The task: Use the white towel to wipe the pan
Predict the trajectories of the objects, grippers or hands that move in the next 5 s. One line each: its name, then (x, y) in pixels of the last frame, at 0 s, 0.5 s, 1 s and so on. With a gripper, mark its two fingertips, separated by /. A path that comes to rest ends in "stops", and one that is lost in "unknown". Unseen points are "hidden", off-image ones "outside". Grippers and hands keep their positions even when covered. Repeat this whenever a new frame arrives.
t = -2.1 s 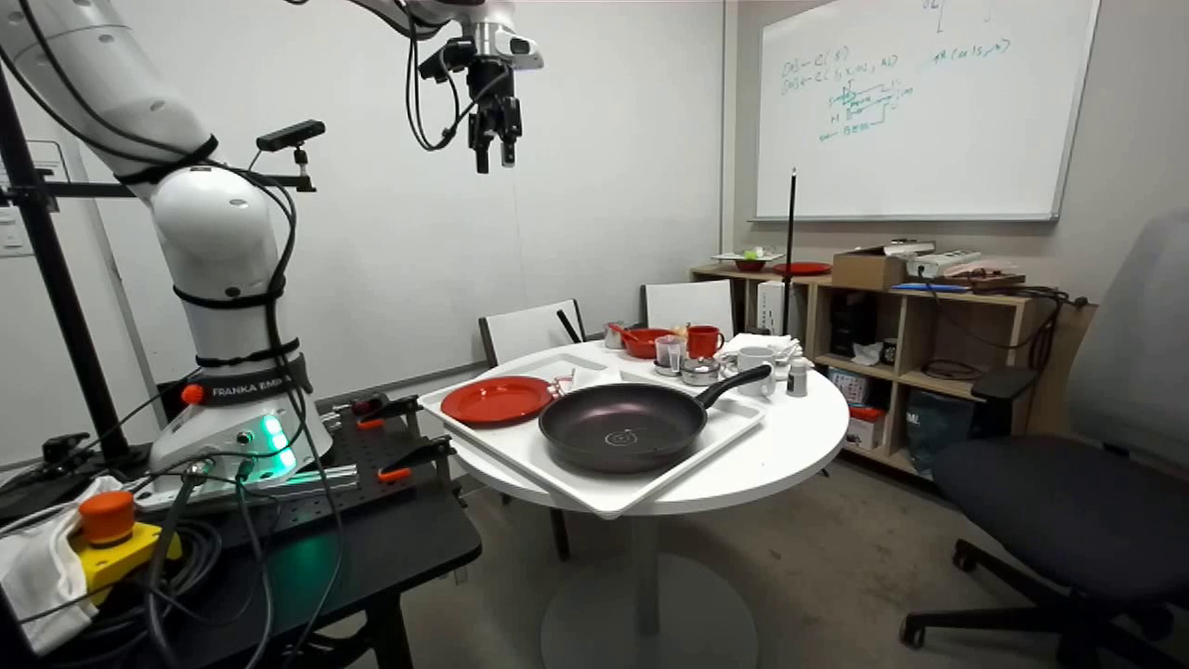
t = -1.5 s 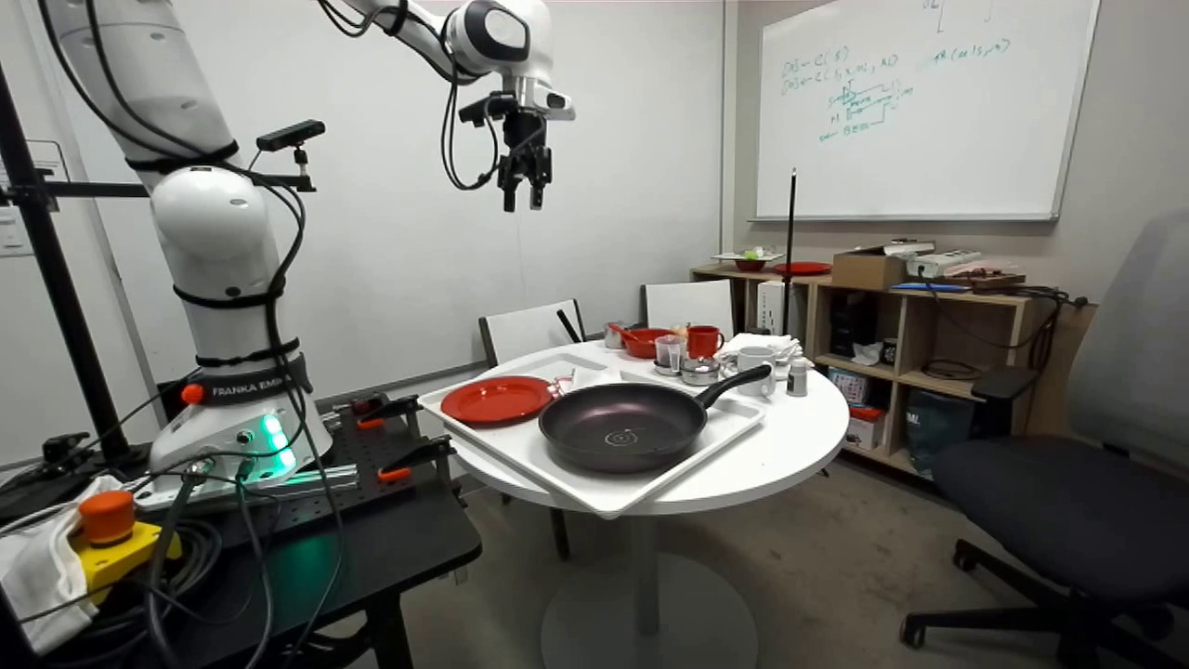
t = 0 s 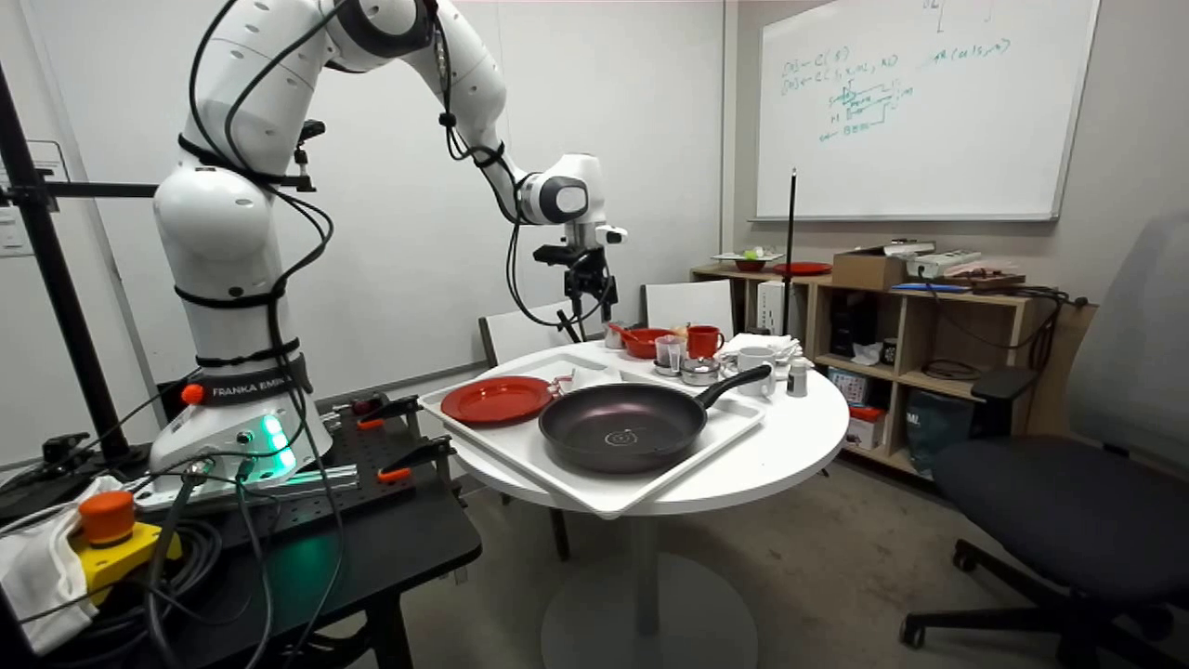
white towel with red markings: (585, 379) (585, 379) (585, 379) (585, 379) (585, 379) (585, 379) (586, 379) (591, 377) (594, 346) (605, 295) (621, 280)
gripper: (606, 322)/(579, 317) (608, 350)/(583, 343) (597, 365)/(569, 358) (588, 372)/(559, 365) (589, 380)/(560, 374) (586, 386)/(556, 380) (579, 390)/(560, 386) (576, 387)/(572, 386) (581, 350)/(577, 349) (589, 290)/(584, 290) (607, 276)/(602, 276)

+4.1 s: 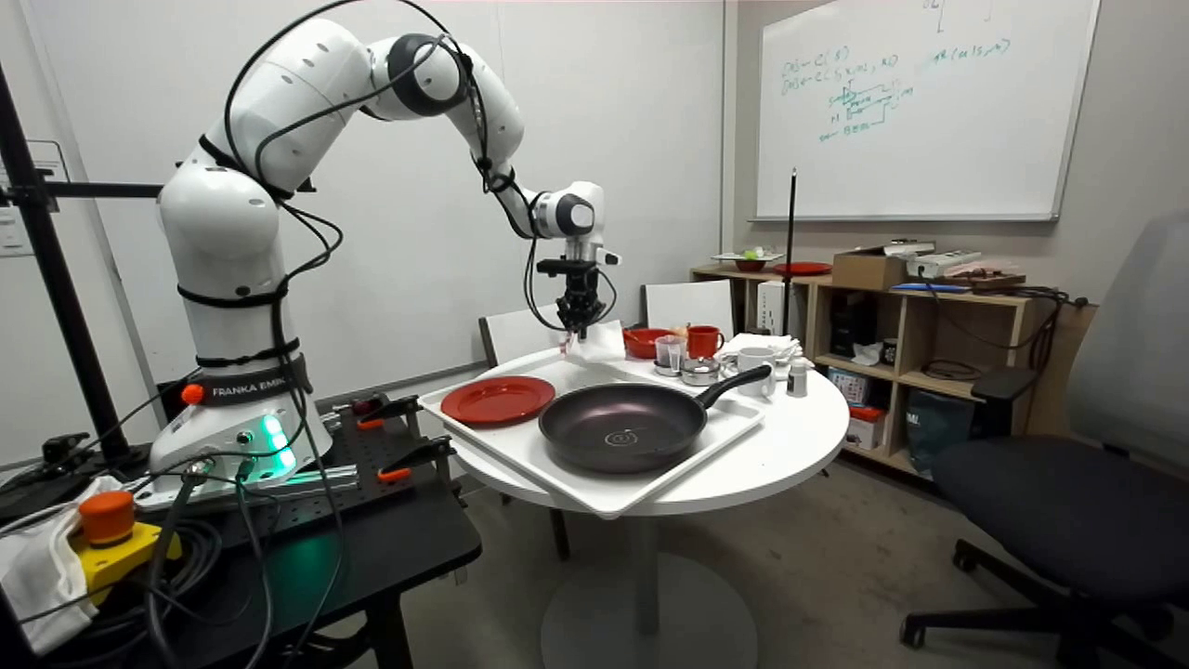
white towel with red markings: (594, 342) (607, 288) (624, 280) (623, 303) (620, 324) (616, 349) (606, 403) (600, 434) (609, 443) (620, 444) (629, 442)
gripper: (581, 341)/(577, 340) (591, 286)/(587, 286) (607, 278)/(603, 278) (600, 311)/(597, 310) (598, 316)/(594, 315) (595, 339)/(592, 338) (583, 402)/(579, 401) (580, 440)/(575, 438) (596, 450)/(592, 447) (609, 452)/(605, 450) (609, 457)/(605, 455)

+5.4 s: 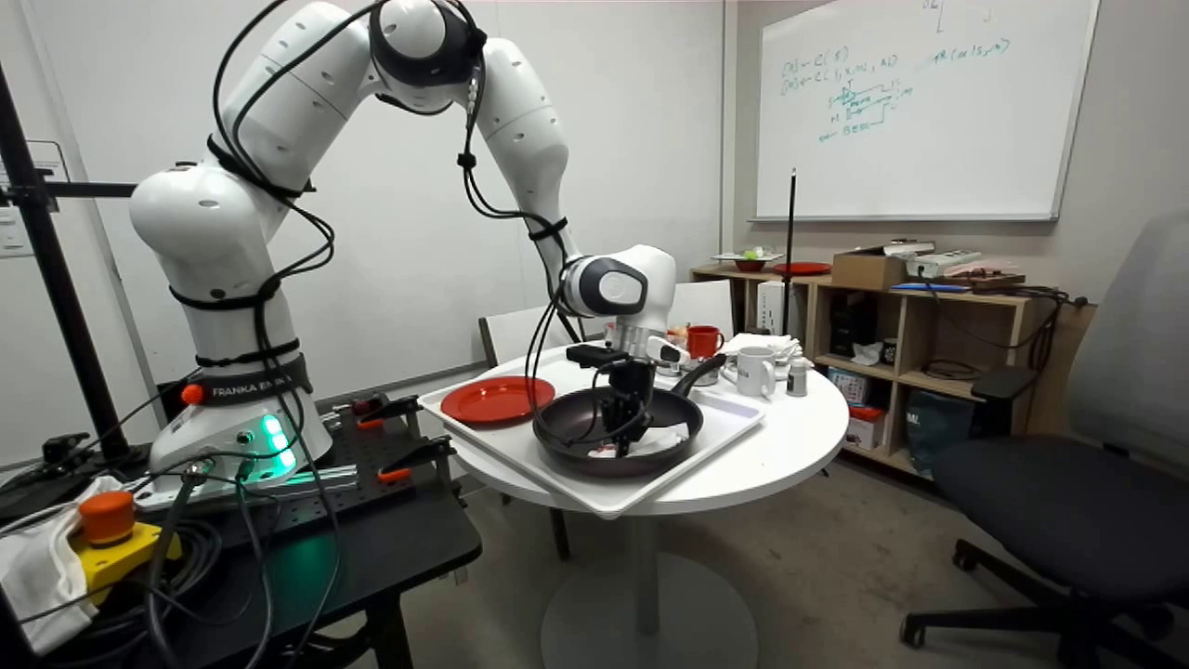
white towel with red markings: (637, 440) (642, 433) (647, 426) (644, 418) (606, 418) (586, 423) (603, 431) (638, 437) (655, 431) (664, 422) (660, 416)
gripper: (620, 464)/(616, 462) (641, 461)/(637, 459) (651, 444)/(646, 443) (632, 434)/(626, 433) (594, 438)/(588, 436) (570, 450)/(564, 448) (584, 451)/(578, 449) (642, 458)/(636, 456) (658, 459)/(653, 457) (661, 434)/(655, 433) (661, 434)/(656, 432)

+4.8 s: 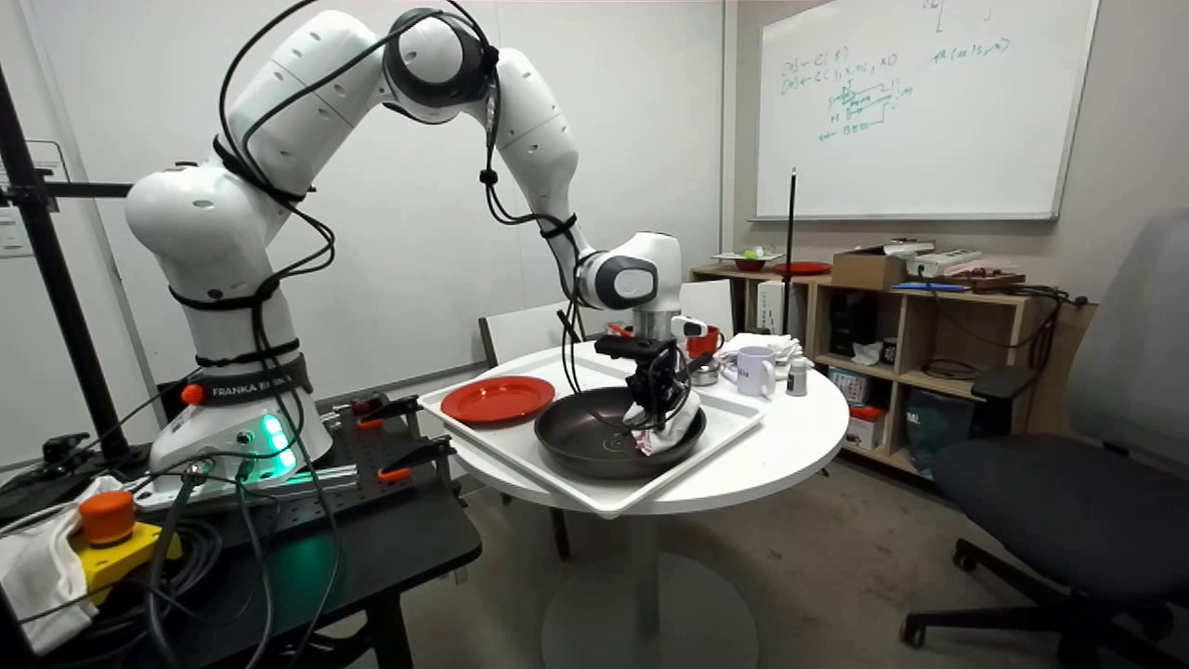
white towel with red markings: (663, 418) (656, 413) (643, 402) (622, 397) (591, 401) (566, 412) (569, 426) (602, 432) (635, 439) (641, 432) (613, 412)
gripper: (659, 432)/(654, 431) (664, 432)/(659, 431) (655, 424)/(650, 422) (633, 420)/(628, 419) (597, 426)/(591, 425) (569, 437)/(563, 436) (573, 452)/(566, 450) (617, 472)/(610, 470) (639, 471)/(632, 469) (631, 449)/(625, 448) (604, 432)/(598, 431)

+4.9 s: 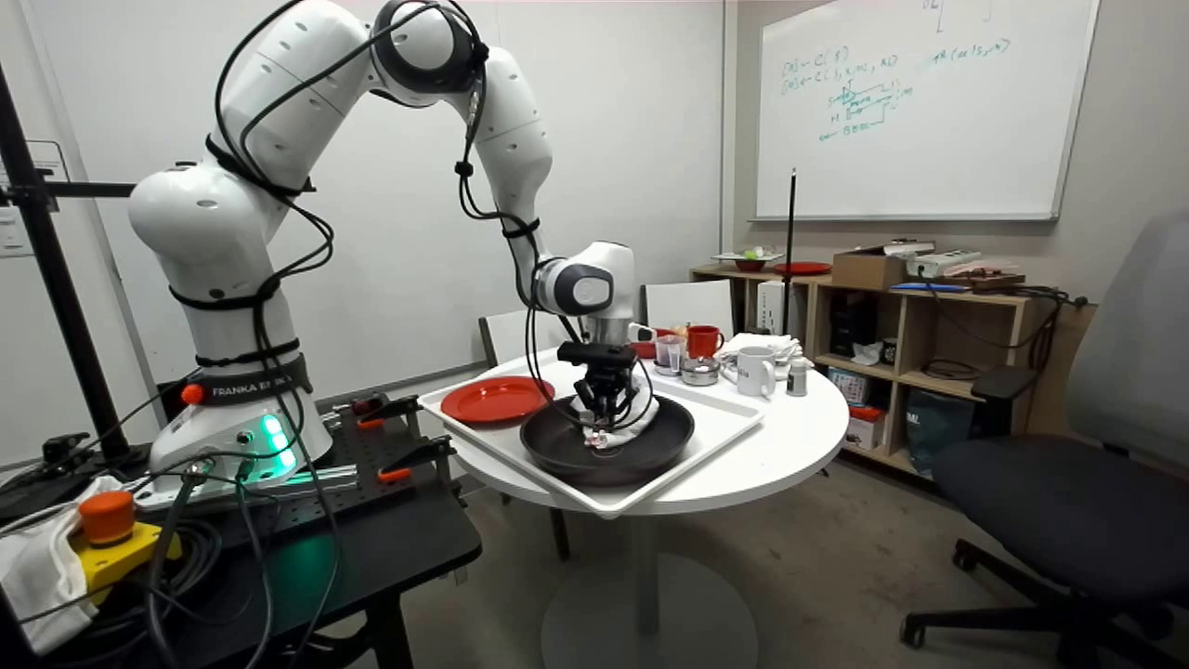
white towel with red markings: (619, 413) (577, 407) (573, 391) (572, 374) (570, 355) (566, 324) (563, 294) (566, 301) (570, 309) (572, 317) (568, 333)
gripper: (609, 434)/(603, 433) (563, 428)/(557, 427) (550, 434)/(544, 431) (564, 417)/(557, 416) (558, 360)/(552, 360) (548, 310)/(542, 311) (548, 299)/(542, 300) (549, 292)/(544, 292) (557, 307)/(552, 307) (558, 307)/(554, 308) (557, 331)/(552, 331)

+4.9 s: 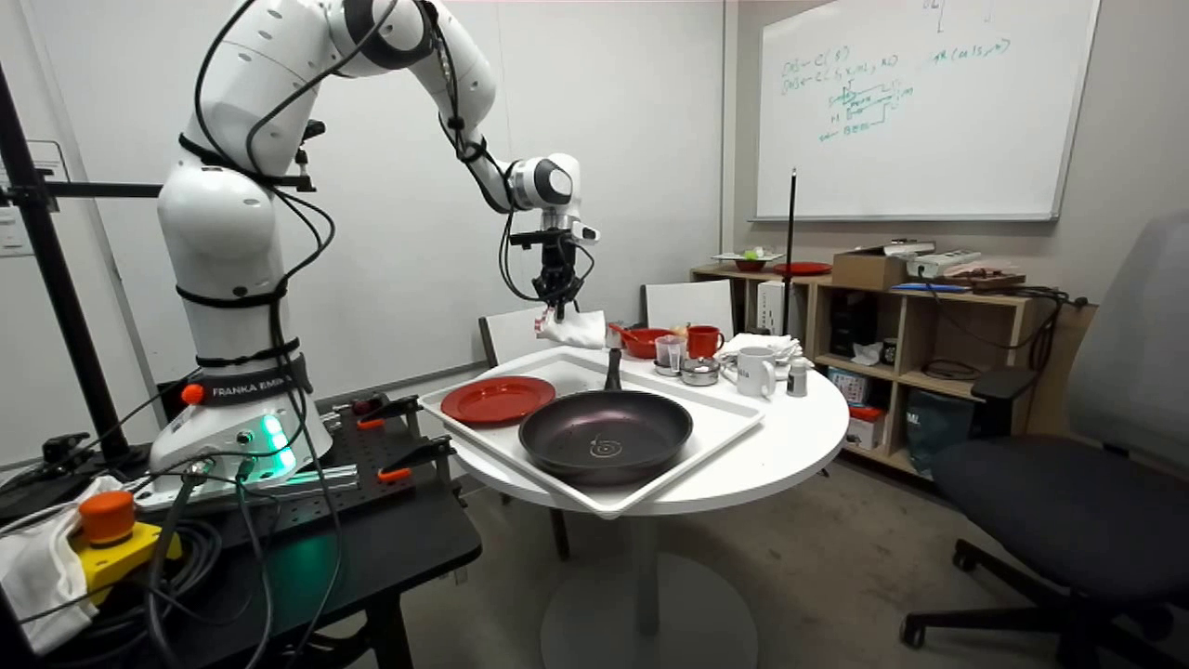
white towel with red markings: (572, 329) (556, 344) (551, 355) (559, 361) (573, 365) stops
gripper: (559, 322)/(555, 322) (546, 344)/(542, 344) (536, 346)/(531, 346) (551, 354)/(547, 354) (561, 368)/(556, 367) (557, 371)/(552, 371) (557, 369)/(552, 369) (564, 368)/(553, 368) (572, 361)/(545, 361) (567, 335)/(536, 336) (561, 317)/(532, 317)

